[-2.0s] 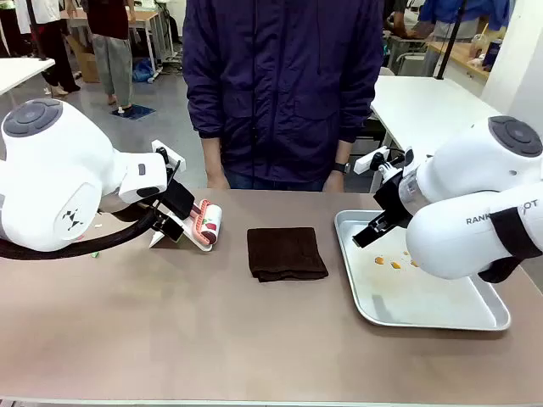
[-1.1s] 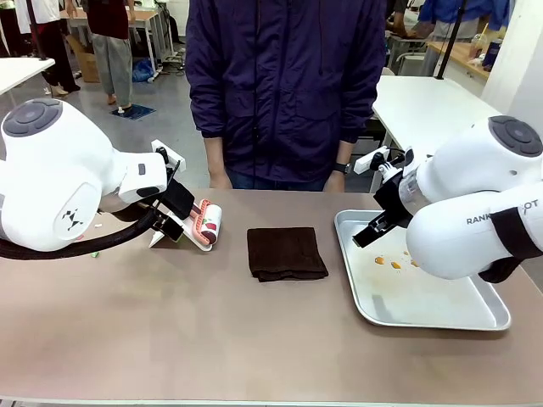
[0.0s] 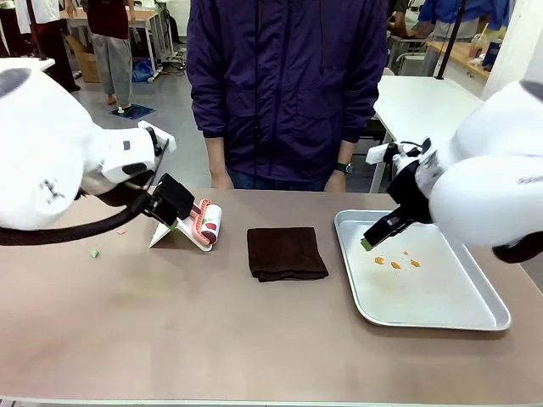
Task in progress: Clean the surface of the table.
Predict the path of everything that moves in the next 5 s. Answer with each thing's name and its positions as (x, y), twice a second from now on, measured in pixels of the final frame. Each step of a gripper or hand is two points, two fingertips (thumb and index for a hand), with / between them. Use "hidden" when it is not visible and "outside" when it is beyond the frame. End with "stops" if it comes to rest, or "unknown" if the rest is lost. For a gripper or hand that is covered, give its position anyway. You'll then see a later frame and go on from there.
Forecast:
robot's left gripper: (174, 227)/(142, 210) (130, 197)/(101, 195) (25, 228)/(13, 241) outside outside outside (20, 199)/(22, 220) (37, 205)/(38, 220) stops
robot's right gripper: (394, 230)/(364, 245) (432, 214)/(408, 202) (525, 197)/(529, 160) outside outside outside (477, 199)/(469, 171) (378, 212)/(353, 202) (357, 230)/(329, 224) (361, 223)/(333, 217) (360, 224)/(333, 218)

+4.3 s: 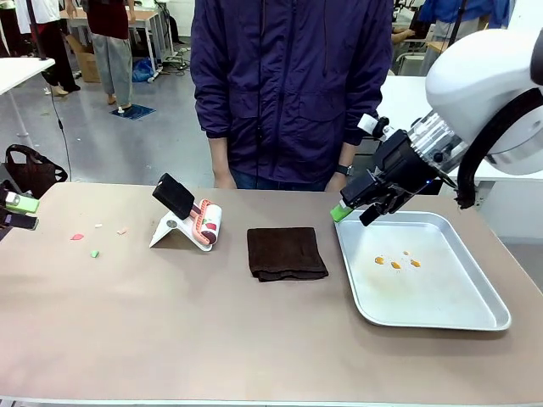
lint roller with black handle: (190, 210) (190, 210) (190, 210) (190, 210) (190, 210) (190, 210) (190, 210) (190, 210) (190, 210) (191, 209) (179, 204)
robot's left gripper: (37, 208)/(37, 223) (37, 208)/(37, 223) (48, 187)/(47, 204) (117, 166)/(102, 183) (161, 181)/(136, 190) (171, 185)/(143, 193) (171, 184)/(143, 192) (176, 191)/(146, 199) (172, 196)/(166, 198) (171, 195)/(170, 195) (177, 191)/(170, 193)
robot's right gripper: (360, 224)/(333, 218) (360, 224)/(333, 218) (348, 224)/(320, 218) (307, 227)/(274, 220) (321, 242)/(286, 239) (327, 253)/(291, 250) (332, 257)/(296, 255) (323, 253)/(287, 250) (315, 253)/(296, 251) (309, 254)/(294, 252) (300, 253)/(296, 252)

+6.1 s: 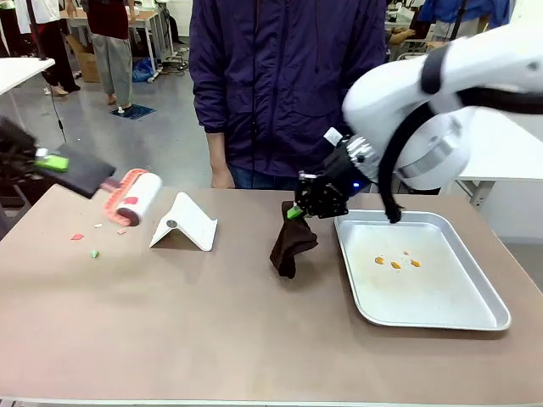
lint roller with black handle: (103, 184) (30, 195) (2, 187) hidden hidden hidden hidden hidden hidden (3, 191) (13, 213)
dark brown cloth: (292, 240) (344, 270) (464, 237) (509, 251) (511, 255) stops
hand on the left: (232, 190)/(226, 198) (232, 190)/(226, 198) (233, 190)/(227, 198) (233, 190)/(227, 198) (234, 190)/(227, 198) (234, 187)/(227, 196) (169, 156)/(157, 170) (150, 170)/(125, 188) (150, 170)/(125, 187) stops
robot's left gripper: (67, 167)/(65, 171) outside outside outside outside outside outside outside outside outside outside
robot's right gripper: (294, 220)/(290, 218) (350, 248)/(347, 246) (468, 214)/(468, 210) (541, 230)/(541, 226) (527, 233)/(529, 229) stops

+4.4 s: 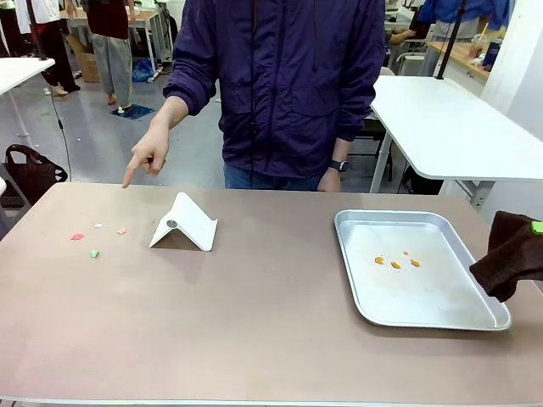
lint roller with black handle: (1, 187) (10, 210) (22, 223) (37, 230) (61, 227) (84, 226) (93, 223) (75, 213) (25, 197) (8, 214) (8, 217)
red paper scrap: (77, 237) (77, 237) (77, 237) (77, 237) hidden (115, 217) hidden hidden hidden (21, 217) (26, 216)
green paper scrap: (94, 254) (94, 254) (94, 254) (94, 254) (94, 254) hidden (123, 220) (100, 209) (37, 190) hidden hidden
hand on the left: (148, 170)/(124, 187) (146, 170)/(121, 187) (145, 172)/(120, 189) (159, 168)/(144, 183) (195, 173)/(192, 182) (208, 195)/(202, 203) (201, 201)/(196, 209) (207, 196)/(201, 205) (219, 189)/(212, 198) (234, 190)/(227, 198) (237, 189)/(230, 198)
robot's left gripper: outside outside outside outside (30, 224)/(26, 229) (57, 232)/(53, 237) (66, 231)/(62, 236) (48, 205)/(47, 212) outside outside outside

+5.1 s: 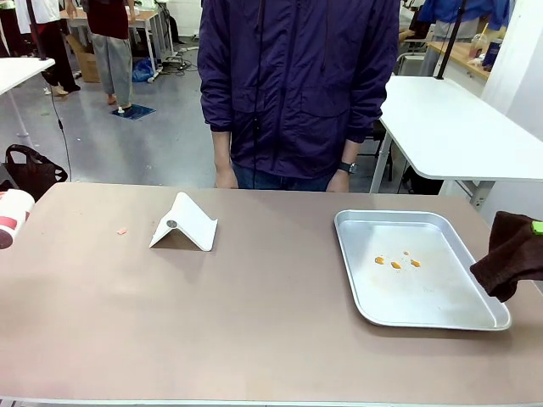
dark brown cloth: (511, 255) (511, 255) (503, 250) (495, 244) (466, 253) (432, 265) (410, 269) (391, 272) (385, 272) (402, 267) (429, 263)
robot's right gripper: (530, 233)/(532, 229) (530, 233)/(532, 229) (531, 234)/(533, 230) (520, 225)/(519, 223) (462, 239)/(460, 237) (420, 255)/(418, 254) (399, 262)/(397, 261) (379, 265)/(377, 264) (364, 273)/(362, 272) (389, 264)/(387, 263) (414, 259)/(412, 258)

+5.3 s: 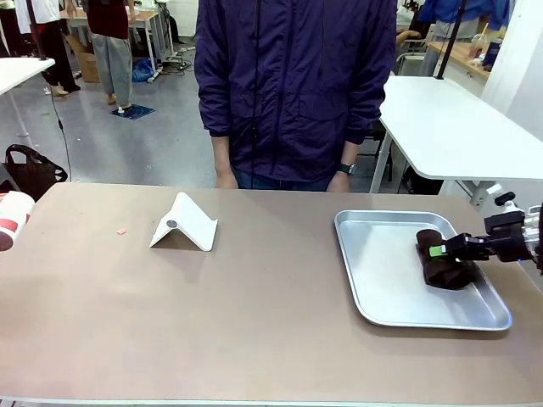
lint roller with black handle: (8, 219) (8, 219) (8, 219) (8, 219) (8, 219) (8, 219) (8, 219) (14, 212) (27, 196) (40, 194) (49, 198)
dark brown cloth: (445, 261) (434, 240) (485, 209) (530, 212) hidden hidden hidden hidden (506, 232) (494, 234) (479, 237)
green paper scrap: hidden hidden hidden hidden hidden hidden hidden hidden (47, 186) (61, 193) (81, 202)
robot's right gripper: (431, 255)/(429, 254) (440, 228)/(440, 226) (500, 183)/(503, 180) outside outside outside outside outside outside (487, 208)/(490, 204) (483, 208)/(487, 205)

